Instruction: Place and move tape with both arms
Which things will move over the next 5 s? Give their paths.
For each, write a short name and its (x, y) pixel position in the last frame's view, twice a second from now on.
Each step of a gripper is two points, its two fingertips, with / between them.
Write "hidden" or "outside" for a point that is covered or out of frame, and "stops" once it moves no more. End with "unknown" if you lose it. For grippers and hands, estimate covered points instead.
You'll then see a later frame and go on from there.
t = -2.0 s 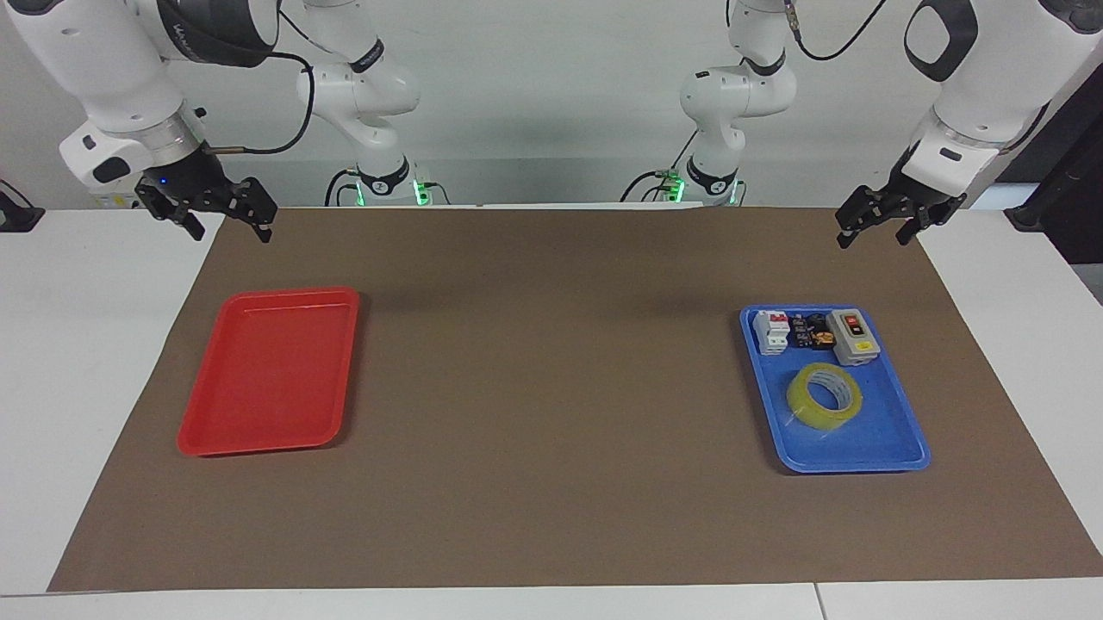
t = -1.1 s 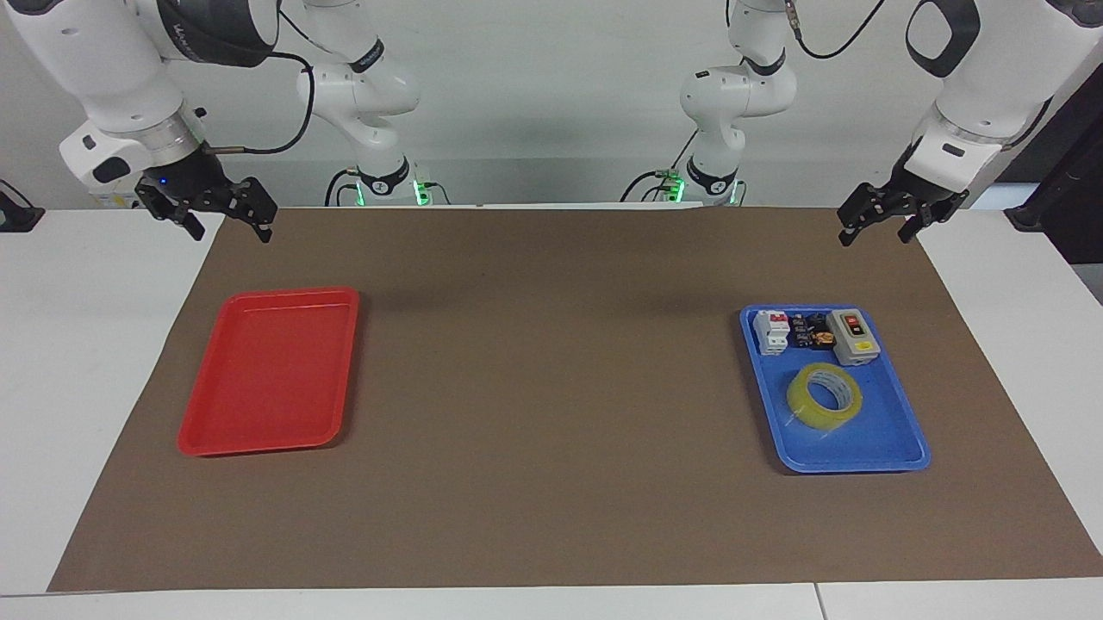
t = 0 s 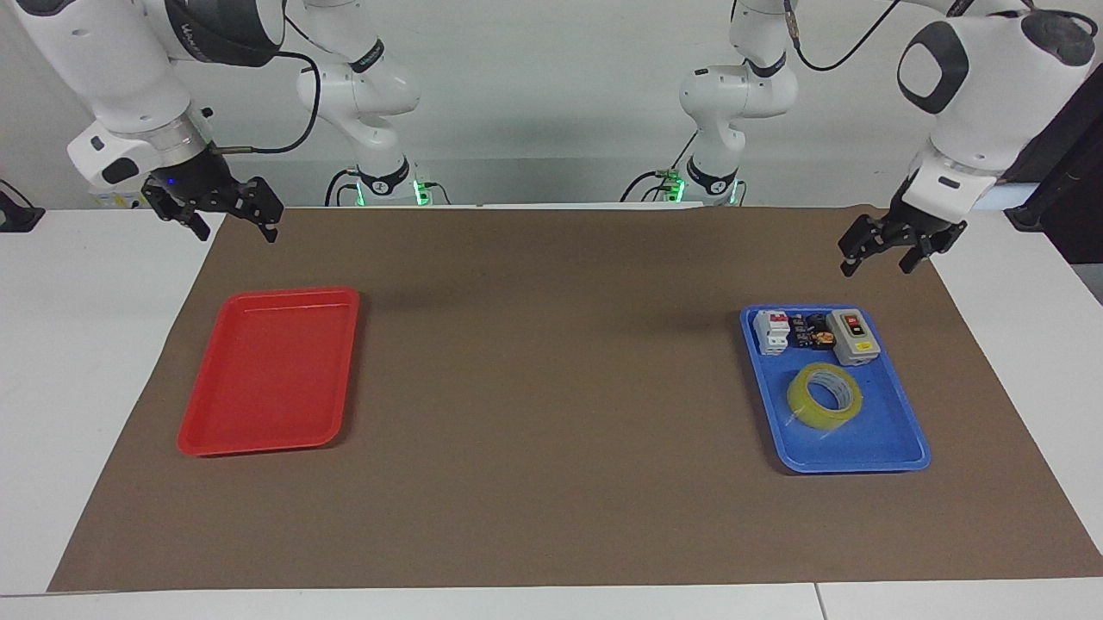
yellow tape roll: (824, 396) (824, 396) (824, 396) (821, 394) (817, 364) (674, 356) (573, 339) (540, 341) (557, 350) stops
robot's left gripper: (853, 271)/(908, 267) (853, 369)/(901, 362) (837, 395)/(881, 388) (842, 395)/(853, 394) (843, 366)/(854, 364) (694, 360)/(705, 357) (581, 340)/(591, 337) (558, 344)/(570, 342) (603, 345)/(648, 333) (717, 324)/(765, 317) (852, 286)/(902, 281)
robot's right gripper: (207, 235)/(270, 237) (249, 245)/(314, 241) (271, 259)/(333, 253) (272, 254)/(332, 251) (260, 254)/(319, 252) (228, 253)/(286, 255) (203, 254)/(260, 256) (207, 255)/(264, 257) (275, 267)/(333, 263) (434, 316)/(488, 309) (494, 347)/(543, 341)

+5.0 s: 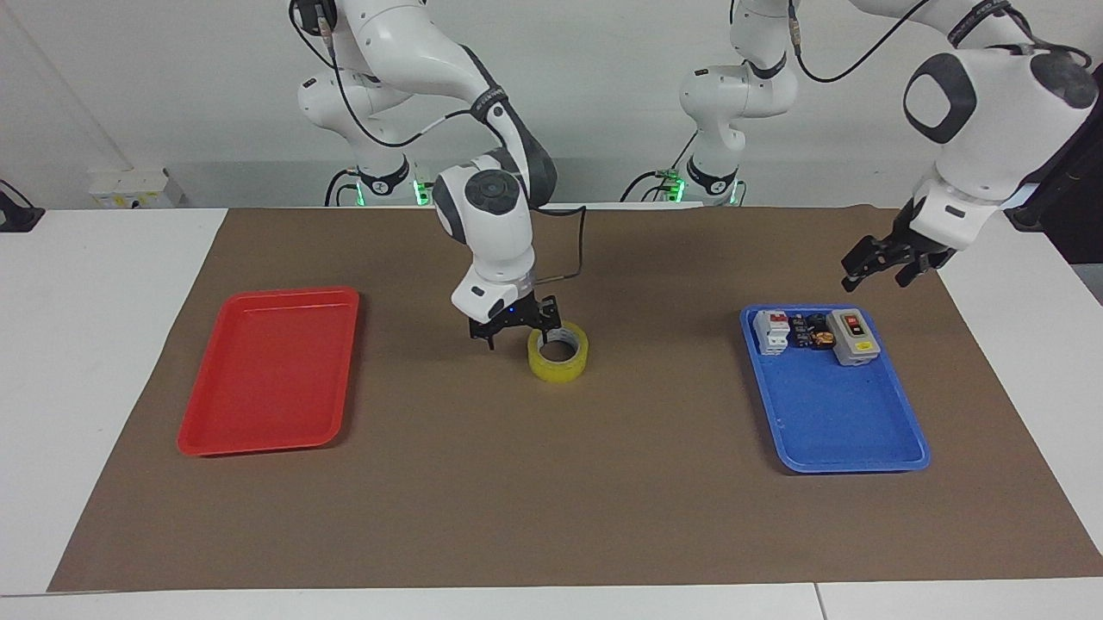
yellow tape roll: (557, 350) (557, 350) (545, 354) (436, 347) (311, 348) (271, 355) (276, 360) stops
robot's left gripper: (850, 288)/(900, 282) (877, 246)/(927, 240) (860, 246)/(910, 241) stops
robot's right gripper: (493, 346)/(542, 341) (504, 360)/(547, 355) (521, 360)/(532, 359) (445, 353)/(456, 352) (257, 349)/(269, 349) (232, 359)/(244, 358) (247, 365)/(258, 364) (232, 364)/(266, 361) (182, 321)/(240, 316) (175, 256)/(239, 250) (177, 239)/(241, 236)

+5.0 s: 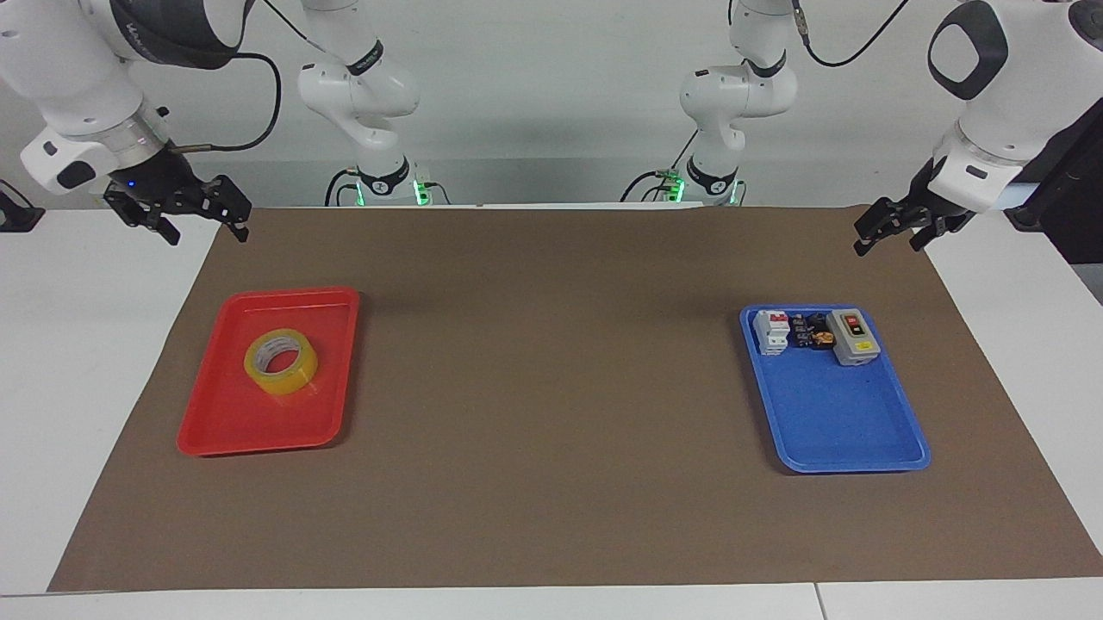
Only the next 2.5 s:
robot's right gripper: (177, 239)/(241, 236) (180, 235)/(242, 236) (193, 236)/(256, 237) stops

